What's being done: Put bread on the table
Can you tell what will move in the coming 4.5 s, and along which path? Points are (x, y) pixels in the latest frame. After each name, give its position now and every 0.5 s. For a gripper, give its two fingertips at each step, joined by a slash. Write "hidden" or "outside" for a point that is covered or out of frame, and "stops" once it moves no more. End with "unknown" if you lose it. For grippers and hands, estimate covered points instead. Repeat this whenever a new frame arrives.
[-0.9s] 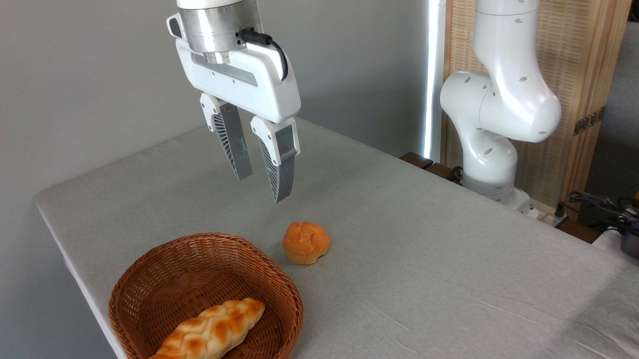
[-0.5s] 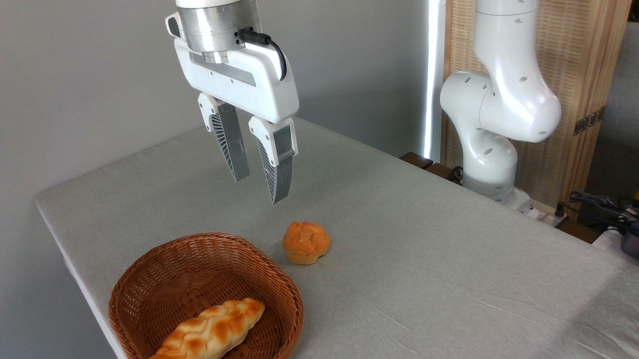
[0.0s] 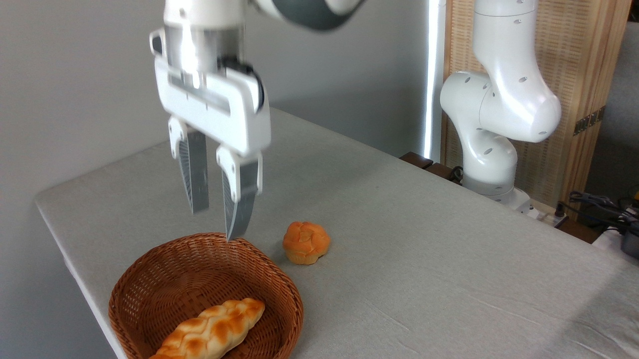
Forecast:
long braided bread loaf: (207, 333) (207, 333) (209, 336) (211, 337) (204, 328) (254, 270) (346, 249) (373, 260) (389, 281) (389, 281)
robot gripper: (200, 211)/(235, 238) (196, 273)/(227, 304) (199, 323)/(226, 352) (205, 332)/(221, 351) (198, 323)/(206, 333) (246, 261)/(254, 266) (335, 245)/(343, 250) (346, 245)/(359, 254) (308, 224)/(331, 241) (252, 170)/(288, 190)

